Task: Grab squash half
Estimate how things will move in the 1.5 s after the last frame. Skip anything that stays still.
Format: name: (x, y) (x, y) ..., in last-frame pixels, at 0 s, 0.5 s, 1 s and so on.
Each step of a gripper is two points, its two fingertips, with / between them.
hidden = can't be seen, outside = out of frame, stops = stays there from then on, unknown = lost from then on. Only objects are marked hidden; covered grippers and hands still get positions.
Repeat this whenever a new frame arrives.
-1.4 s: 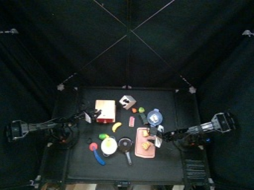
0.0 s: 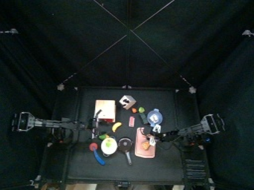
left gripper: (106, 132)/(108, 123) (113, 137)/(116, 128) stops

